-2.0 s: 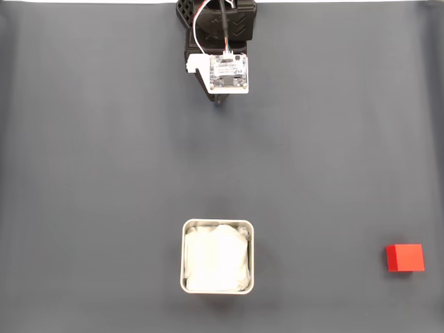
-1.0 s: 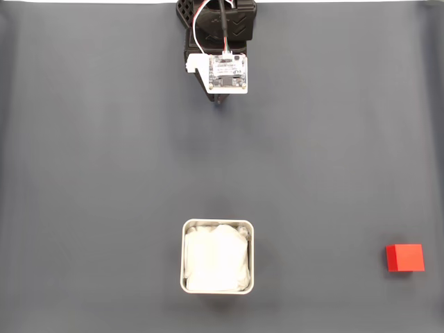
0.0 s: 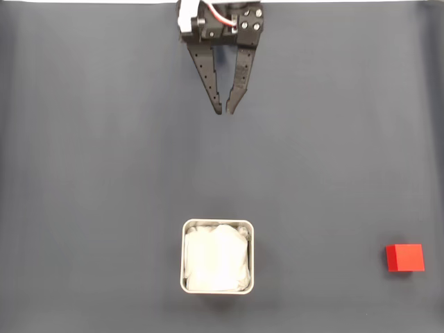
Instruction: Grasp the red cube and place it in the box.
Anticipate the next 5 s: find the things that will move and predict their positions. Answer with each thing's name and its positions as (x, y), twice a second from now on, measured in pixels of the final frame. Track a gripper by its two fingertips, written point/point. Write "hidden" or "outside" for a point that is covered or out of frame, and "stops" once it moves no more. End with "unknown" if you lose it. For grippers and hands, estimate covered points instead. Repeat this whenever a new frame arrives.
black robot gripper: (220, 113)/(230, 113) (226, 118)/(235, 118) (257, 131)/(266, 130) (309, 139)/(318, 136) (343, 153)/(355, 148) (363, 181)/(384, 170) (373, 209)/(412, 187) (377, 226)/(425, 199) (381, 242)/(429, 213) (384, 254)/(430, 225) (387, 261)/(432, 232)

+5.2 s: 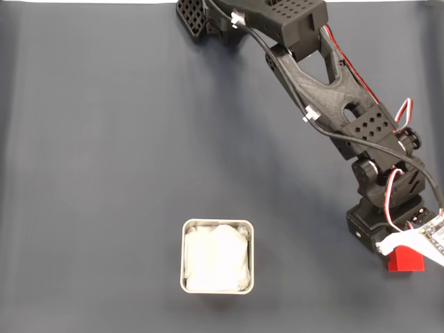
red cube: (405, 257) (407, 257) (411, 255) (416, 252) (416, 251) (418, 251) (420, 250) (421, 250) (398, 254) (369, 259) (328, 256)
black robot gripper: (388, 262)/(433, 234) (393, 265)/(436, 236) (398, 266)/(435, 239) (406, 265)/(432, 243) (405, 263)/(430, 244) (404, 263)/(432, 242) (404, 263)/(434, 241) (404, 263)/(436, 240) (379, 266)/(415, 244) (348, 269)/(388, 251) (307, 265)/(349, 253)

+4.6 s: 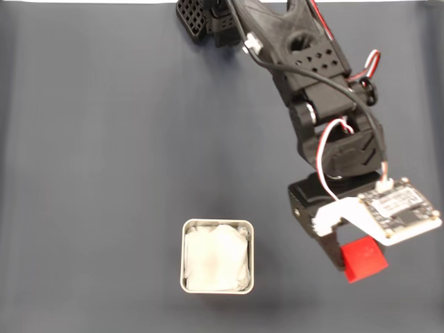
red cube: (364, 259) (319, 256) (277, 252) (250, 250) (231, 249) (213, 249) (214, 251) (212, 256) (210, 262) stops
black robot gripper: (342, 270)/(383, 252) (299, 264)/(341, 253) (258, 258)/(300, 255) (230, 255)/(270, 258) (213, 254)/(252, 259) (195, 253)/(234, 259) (196, 255)/(237, 261) (196, 256)/(260, 252) (197, 254)/(290, 240) (201, 254)/(292, 240) (201, 253)/(288, 240)

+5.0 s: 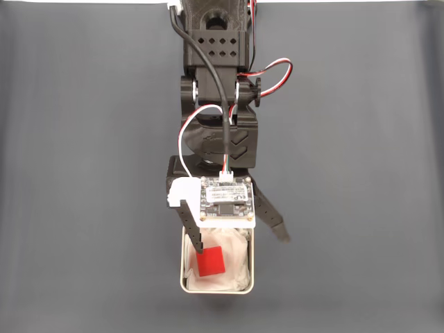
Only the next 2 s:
black robot gripper: (201, 253)/(288, 240) (217, 201)/(228, 203) (219, 137)/(226, 137) (219, 102)/(225, 103) (220, 102)/(225, 103)

